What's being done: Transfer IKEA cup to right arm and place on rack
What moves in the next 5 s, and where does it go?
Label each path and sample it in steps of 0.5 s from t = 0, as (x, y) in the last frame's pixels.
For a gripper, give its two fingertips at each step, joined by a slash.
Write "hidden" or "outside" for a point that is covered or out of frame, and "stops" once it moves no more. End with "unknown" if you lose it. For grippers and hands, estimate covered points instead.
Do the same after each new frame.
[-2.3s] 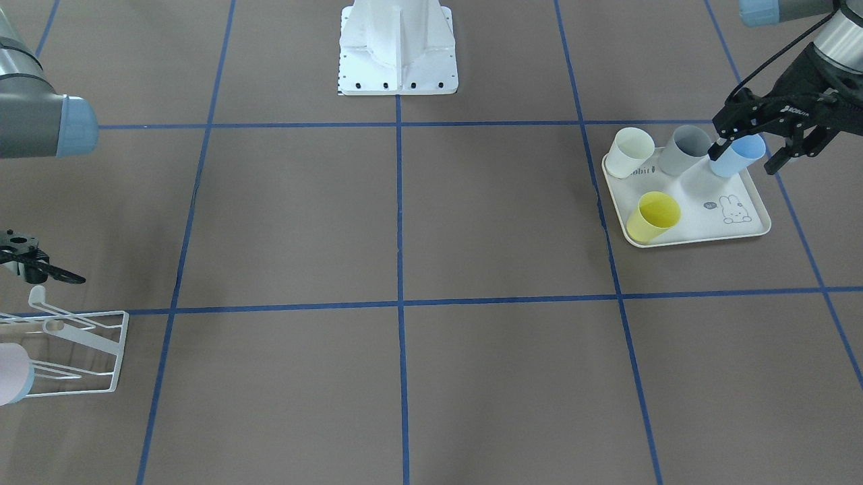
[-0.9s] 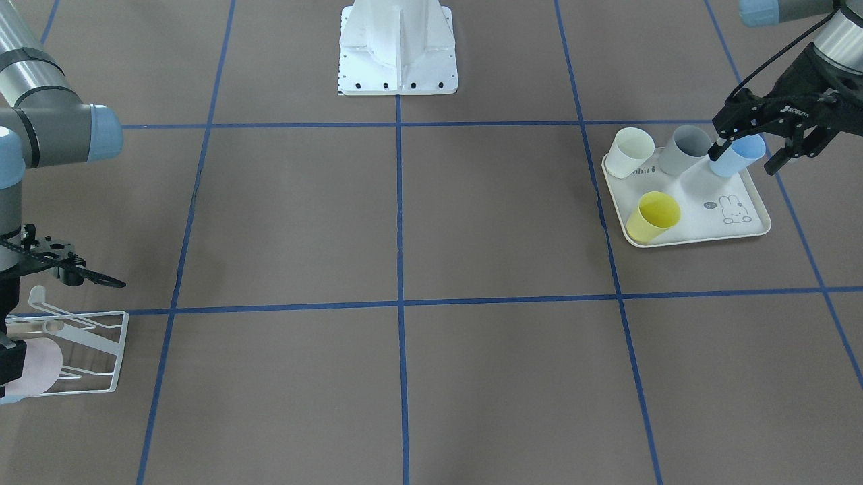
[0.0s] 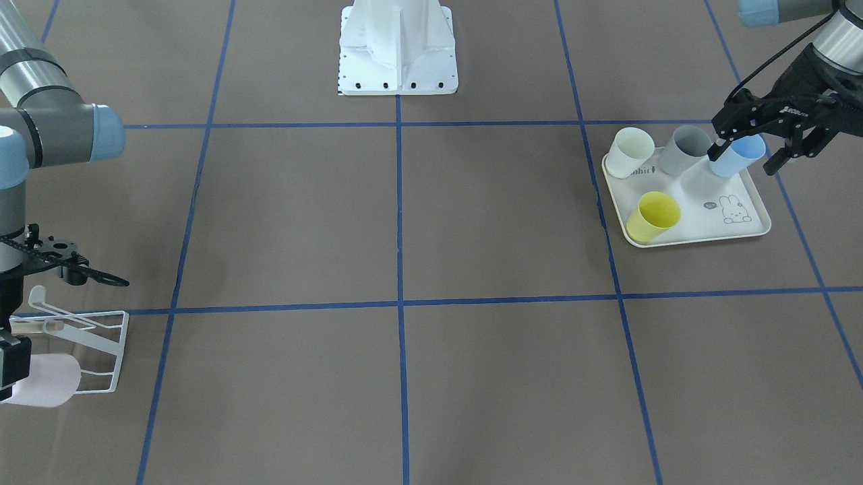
yellow cup: (653, 217) (653, 217) (653, 217) (653, 217) (653, 217) (653, 217) (653, 217) (651, 215) (652, 210) (667, 195) (622, 179)
robot's left gripper: (765, 171)/(712, 158) (765, 172)/(713, 159) (776, 176)/(722, 163) (788, 181)/(736, 169) (778, 193)/(731, 184) (726, 207)/(684, 202) (696, 211)/(666, 209) (682, 212)/(673, 211) (675, 208)/(674, 208) (697, 195)/(695, 195) (674, 182)/(673, 182)
robot's right gripper: outside/(3, 395) outside/(18, 399) (55, 335)/(56, 374) (185, 272)/(144, 311) (263, 232)/(218, 267) (298, 214)/(256, 249) (303, 212)/(262, 246) (303, 212)/(261, 246) (302, 212)/(261, 246) (317, 206)/(278, 241) (355, 193)/(326, 229)

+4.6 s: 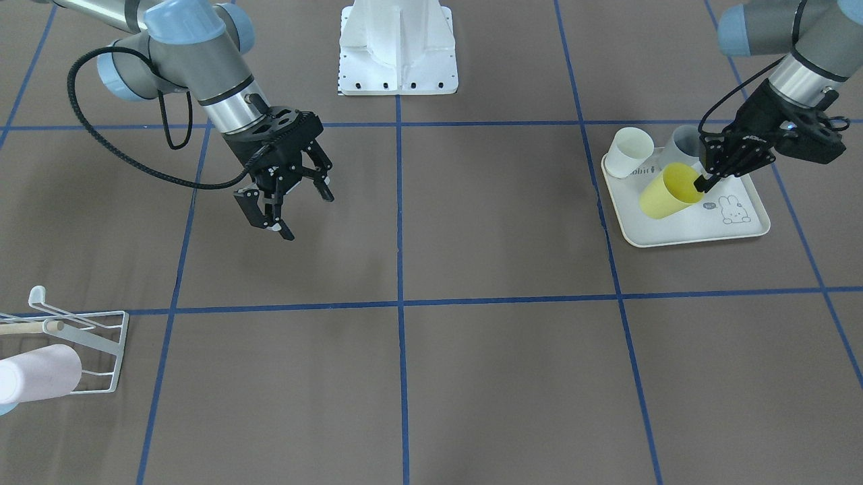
yellow cup: (672, 190) (601, 174) (530, 159) (463, 150) (409, 146) (396, 146) (390, 147) (390, 148) (381, 157) (363, 177) (344, 197)
robot's left gripper: (699, 189)/(698, 189) (660, 177)/(659, 177) (585, 161)/(584, 160) (474, 148)/(473, 148) (440, 150)/(439, 150) (427, 150)/(426, 149) (421, 154)/(419, 154) (420, 155)/(419, 155) (420, 155)/(418, 154) (438, 154)/(410, 145) (486, 175)/(448, 168)
robot's right gripper: (328, 201)/(293, 237) (363, 190)/(336, 227) (375, 174)/(351, 214) (383, 161)/(361, 202) (387, 147)/(366, 189) (389, 142)/(370, 184) (392, 140)/(373, 181) (392, 142)/(375, 179) (394, 145)/(381, 175) (393, 145)/(380, 175) (366, 175)/(350, 204)

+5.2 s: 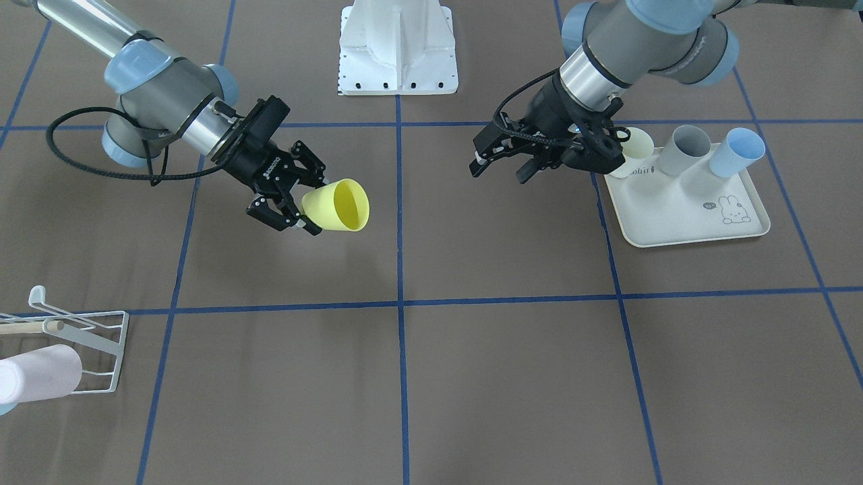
yellow cup: (336, 206) (224, 259) hidden hidden hidden hidden hidden hidden hidden hidden hidden
robot's left gripper: (518, 179)/(475, 172) (642, 170)/(591, 158) (703, 171)/(649, 158) (706, 168)/(653, 156) (707, 169)/(653, 157) (706, 170)/(653, 158) (707, 170)/(653, 158) stops
robot's right gripper: (337, 200)/(322, 229) (226, 255)/(208, 288) (27, 307)/outside outside outside outside outside outside outside outside outside

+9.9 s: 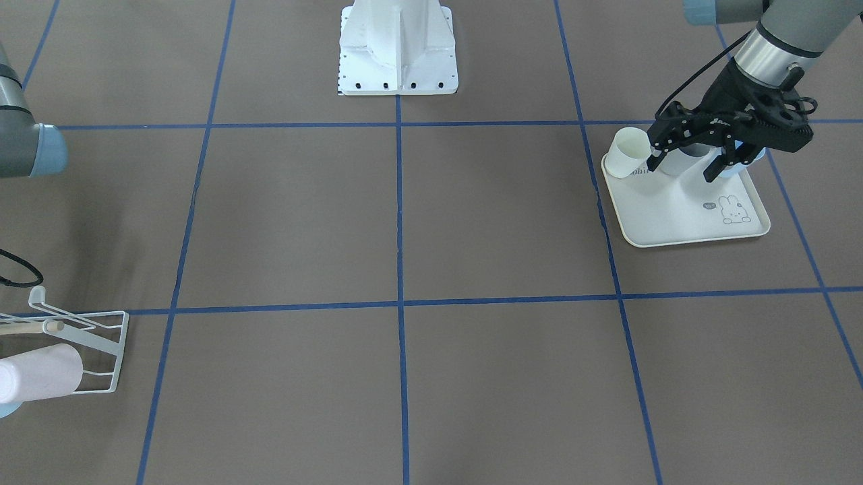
robot's left gripper: (704, 178)/(652, 168) (705, 178)/(652, 167) (711, 179)/(658, 169) (763, 180)/(707, 171) (805, 168)/(750, 159) (820, 161)/(771, 151) (825, 151)/(778, 143) (817, 149)/(772, 141) (807, 150)/(768, 143) (789, 149)/(757, 141) (780, 152)/(757, 146)
robot's right gripper: outside outside outside (11, 273)/outside (79, 219)/(17, 259) (133, 197)/(85, 238) (161, 194)/(117, 231) (154, 193)/(111, 230) stops

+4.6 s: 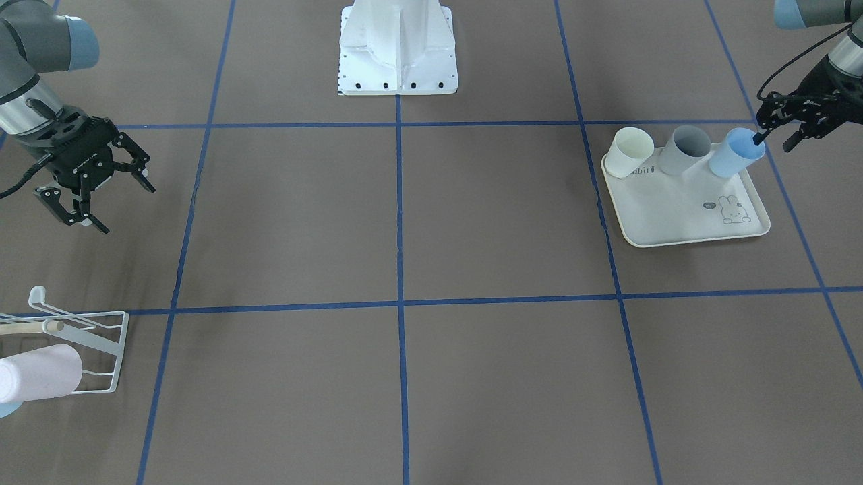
light blue cup: (736, 154) (735, 152) (733, 150) (732, 147) (735, 137) (740, 139) (746, 142) (699, 140) (619, 135) (538, 131) (489, 132)
robot's left gripper: (786, 149)/(757, 142) (777, 153)/(756, 148) (764, 149)/(753, 146) (756, 146)/(756, 146) (758, 137)/(758, 136) (778, 135)/(777, 135) (800, 141)/(799, 141) (709, 128)/(708, 127) (624, 113)/(623, 112) (572, 122)/(571, 122) (508, 149)/(507, 149)
robot's right gripper: (151, 193)/(110, 229) (151, 193)/(110, 229) (151, 193)/(109, 229) (152, 192)/(111, 229) (161, 192)/(120, 230) (185, 194)/(147, 233) (235, 186)/(205, 227) (302, 172)/(279, 215) (365, 139)/(351, 184) (396, 121)/(385, 163) (408, 113)/(396, 154)

